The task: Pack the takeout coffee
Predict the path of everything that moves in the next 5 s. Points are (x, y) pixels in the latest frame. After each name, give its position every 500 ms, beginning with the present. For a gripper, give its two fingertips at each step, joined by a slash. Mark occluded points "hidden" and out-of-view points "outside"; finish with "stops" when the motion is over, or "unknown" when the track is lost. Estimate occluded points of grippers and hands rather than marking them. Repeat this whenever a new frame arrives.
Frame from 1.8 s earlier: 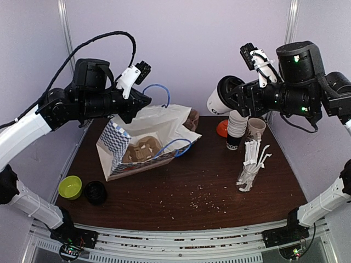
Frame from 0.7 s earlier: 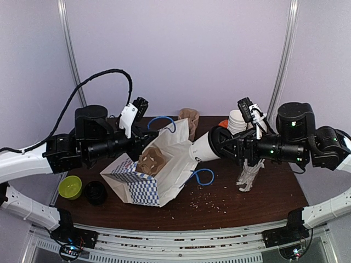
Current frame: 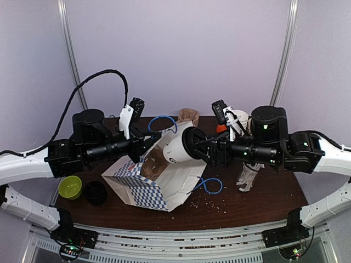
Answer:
blue checkered paper bag: (155, 170) (155, 171) (156, 172) (157, 173) (157, 175) (158, 179) (159, 183) (160, 186) (161, 186) (174, 187) (173, 188)
white coffee cup with black lid: (184, 145) (171, 158) (167, 158) (170, 162) (173, 163) (177, 163) (180, 163) (184, 166) (181, 169) (187, 167) (189, 160)
brown cardboard cup carrier: (152, 166) (153, 169) (155, 170) (155, 171) (156, 174) (157, 178) (158, 182) (159, 185) hidden hidden hidden
robot's left gripper: (160, 135)/(160, 135) (160, 136)/(160, 136) (163, 140)/(163, 140) (165, 143)/(165, 143) (162, 149)/(162, 149) (165, 162)/(165, 162) (170, 166)/(170, 166) (173, 167)/(173, 167) (179, 162)/(179, 162) (190, 150)/(190, 150) (184, 154)/(184, 154)
robot's right gripper: (192, 148)/(206, 140) (175, 164)/(188, 155) (168, 163)/(183, 155) (171, 167)/(185, 160) (173, 168)/(187, 161) (174, 169)/(188, 162) (176, 169)/(191, 162) (184, 170)/(197, 163) (179, 176)/(193, 168) (186, 169)/(199, 161) (188, 171)/(202, 162)

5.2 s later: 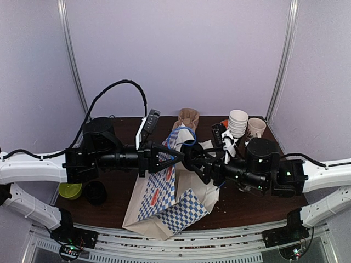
white coffee cup with black lid: (190, 157) (180, 172) (172, 172) (176, 172) (179, 172) (183, 173) (185, 175) (185, 175) (185, 175) (183, 174) (179, 171)
robot's left gripper: (182, 157)/(182, 157) (182, 157)/(182, 157) (166, 153)/(166, 153) (190, 138)/(190, 138) (171, 151)/(174, 155) (164, 132)/(177, 143) (167, 126)/(188, 139) (177, 145)/(198, 161) (175, 148)/(194, 161) (171, 153)/(183, 162) (167, 157)/(176, 164)
robot's right gripper: (188, 163)/(202, 154) (175, 174)/(189, 164) (172, 179)/(185, 170) (183, 178)/(197, 170) (185, 178)/(200, 169) (178, 178)/(193, 169) stops

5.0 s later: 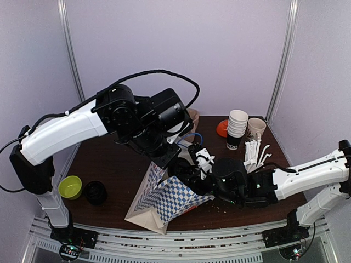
blue checkered paper bag: (170, 184) (169, 184) (169, 183) (171, 175) (175, 168) (181, 167) (182, 169) (185, 166) (190, 164) (193, 167) (196, 172)
white coffee cup with black lid: (179, 170) (177, 170) (176, 168) (178, 164) (181, 161) (190, 161) (196, 157) (197, 146) (207, 135) (213, 134) (200, 153)
brown cardboard cup carrier: hidden hidden hidden hidden (174, 178) (174, 176) (175, 170) (181, 167) (189, 170) (192, 176) (193, 180)
robot's left gripper: (168, 158)/(174, 163) (161, 153)/(176, 165) (163, 158)/(164, 159) (156, 150)/(156, 150) (163, 146)/(163, 146) (171, 141)/(171, 141) (176, 145)/(176, 145) (180, 144)/(180, 144) (180, 149)/(180, 149) (182, 149)/(182, 149) (187, 146)/(187, 146)
robot's right gripper: (176, 177)/(191, 169) (174, 177)/(189, 168) (173, 175)/(188, 167) (172, 175)/(187, 166) (181, 165)/(197, 156) (191, 167)/(207, 158) (195, 166)/(211, 157) (191, 151)/(208, 142) (214, 142)/(229, 132) (214, 134)/(229, 124) (202, 158)/(216, 145)

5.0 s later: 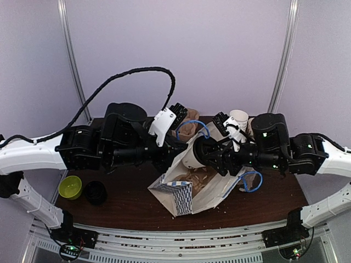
blue checkered paper bag: (196, 172) (191, 174) (192, 176) (192, 181) (192, 184) (192, 184) (191, 184) (186, 183) (181, 181) (176, 178) (167, 176)
white coffee cup with black lid: (200, 152) (199, 159) (200, 160) (205, 166) (209, 170) (209, 171) (210, 171) (201, 169) (191, 168) (180, 171) (169, 169)
brown cardboard cup carrier: (194, 180) (187, 180) (189, 182) (191, 184) (192, 185) (191, 185) (190, 185) (185, 185) (180, 183) (174, 181) (164, 179)
robot's left gripper: (186, 146)/(186, 146) (186, 154)/(186, 154) (181, 158)/(181, 158) (182, 166)/(182, 166) (196, 172)/(196, 173) (195, 173)/(195, 173) (192, 179)/(192, 179) (189, 180)/(189, 180) (172, 171)/(172, 171) (157, 163)/(157, 163) (140, 159)/(141, 159)
robot's right gripper: (204, 158)/(217, 145) (198, 166)/(213, 155) (198, 166)/(213, 156) (204, 174)/(217, 163) (207, 178)/(220, 166) (209, 176)/(223, 165) (207, 177)/(222, 168) (203, 179)/(217, 169) (187, 172)/(202, 162) (179, 177)/(192, 167) (163, 169)/(177, 159)

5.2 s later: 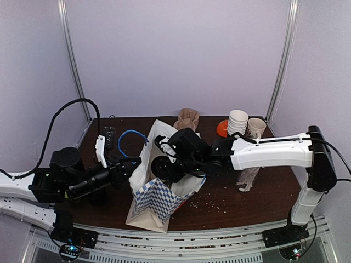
blue checkered paper bag: (163, 175) (162, 175) (161, 175) (160, 175) (160, 175) (160, 176) (161, 176) (169, 179) (176, 179) (176, 178) (175, 174)
white coffee cup with black lid: (161, 168) (157, 170) (155, 172) (156, 172) (156, 173) (161, 176) (166, 178) (180, 177) (188, 179) (184, 183) (184, 180)
robot's left gripper: (140, 159)/(140, 159) (139, 161)/(139, 161) (138, 162)/(138, 162) (138, 163)/(138, 163) (137, 162)/(137, 162) (137, 162)/(137, 162) (137, 162)/(137, 162) (137, 162)/(137, 162) (141, 163)/(141, 163) (149, 161)/(149, 161) (149, 161)/(149, 161)
robot's right gripper: (159, 172)/(173, 162) (153, 176)/(166, 166) (151, 177)/(164, 167) (149, 178)/(162, 168) (149, 178)/(162, 167) (150, 181)/(169, 168) (151, 170)/(170, 156) (156, 153)/(177, 139) (171, 114)/(193, 104) (167, 137)/(189, 127) (166, 109)/(191, 106)

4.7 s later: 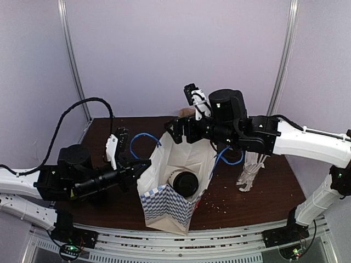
blue checkered paper bag: (176, 179) (175, 170) (173, 161) (171, 157) (167, 157) stops
white coffee cup with black lid: (184, 184) (184, 176) (184, 169) hidden hidden hidden hidden hidden hidden hidden hidden
robot's left gripper: (150, 162)/(150, 162) (148, 160)/(148, 160) (149, 147)/(149, 147) (150, 137)/(150, 137) (148, 138)/(152, 140) (139, 139)/(153, 144) (118, 127)/(136, 132) (111, 128)/(129, 135) (112, 130)/(129, 136) (114, 134)/(131, 139) (115, 135)/(131, 140)
robot's right gripper: (165, 125)/(189, 118) (170, 97)/(196, 95) (196, 69)/(223, 73) (222, 93)/(249, 92) (224, 127)/(249, 121) (214, 127)/(237, 123) (224, 130)/(247, 125) (246, 143)/(262, 140) (243, 142)/(255, 140) (242, 143)/(252, 142) (244, 144)/(249, 143)

